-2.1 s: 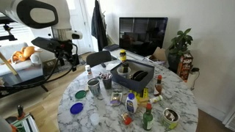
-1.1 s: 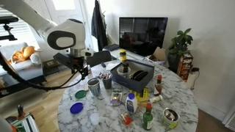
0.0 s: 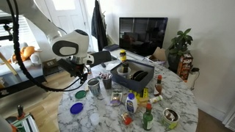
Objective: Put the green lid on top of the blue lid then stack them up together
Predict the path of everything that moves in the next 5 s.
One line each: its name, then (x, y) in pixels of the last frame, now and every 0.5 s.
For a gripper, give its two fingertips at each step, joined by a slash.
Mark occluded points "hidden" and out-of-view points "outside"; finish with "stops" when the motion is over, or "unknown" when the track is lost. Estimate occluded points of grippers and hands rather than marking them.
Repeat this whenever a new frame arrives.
gripper: (81, 83)/(72, 77) (81, 91)/(72, 85) (82, 96)/(73, 91) (84, 95)/(75, 90) (87, 96)/(79, 91) (88, 97)/(80, 92) (89, 97)/(81, 92) (89, 95)/(81, 90) (83, 96)/(75, 90) stops

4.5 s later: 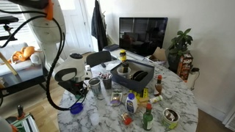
gripper: (83, 96)/(75, 91) (83, 97)/(74, 92) (83, 99)/(76, 94) (83, 99)/(80, 97) (81, 97)/(81, 97) (83, 98)/(79, 95) (86, 97)/(79, 92) (88, 99)/(81, 94) (87, 99)/(82, 96) (86, 99)/(84, 97) (86, 98)/(84, 97)

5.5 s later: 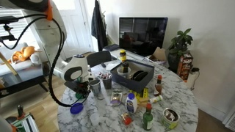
green lid: (80, 95) (76, 98) (74, 100) (73, 103) (72, 105) (73, 109) (74, 109) (77, 108) stops
gripper: (85, 97)/(85, 97) (81, 100)/(81, 100) (78, 102)/(78, 102) (77, 105)/(77, 105) (75, 109)/(75, 109) (75, 113)/(75, 113) (76, 114)/(76, 114) (79, 112)/(79, 112) (81, 111)/(81, 111) (80, 110)/(80, 110) (80, 112)/(80, 108)

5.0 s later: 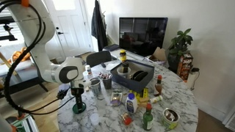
green lid: (79, 107) (79, 107) (81, 106) (82, 104) (82, 104) (82, 105) (82, 105) (82, 104) (82, 104) (81, 102) (81, 102)
blue lid: (79, 108) (79, 108) (81, 106) (82, 105) stops
gripper: (80, 112)/(80, 108) (82, 113)/(81, 106) (85, 112)/(83, 107) (84, 109)/(83, 109) (84, 112)/(82, 107) (84, 112)/(83, 109) (84, 111)/(83, 111) (83, 111)/(83, 111) (84, 110)/(83, 108) (87, 110)/(84, 103) (86, 110)/(83, 102)

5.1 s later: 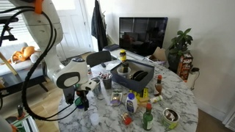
gripper: (86, 110)/(82, 102) (84, 109)/(81, 103) (83, 109)/(80, 104) (82, 109)/(80, 106) (81, 108)/(80, 106) (82, 109)/(80, 106) (82, 109)/(81, 106) (83, 109)/(82, 106) stops

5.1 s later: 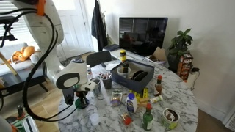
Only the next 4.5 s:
green lid: (81, 103) (81, 102) (81, 103) (82, 102) (83, 100) (84, 99) (84, 97) (84, 94) (82, 92) hidden
blue lid: (83, 103) (82, 103) (82, 103) (82, 102) (83, 100) (84, 99) (84, 97) hidden hidden hidden
gripper: (84, 108)/(83, 107) (84, 110)/(82, 105) (84, 107)/(83, 106) (84, 107)/(83, 107) (85, 105)/(85, 104) (86, 103)/(86, 102) (87, 101)/(86, 101) (85, 98)/(85, 98) (80, 97)/(80, 96) (81, 95)/(81, 95)

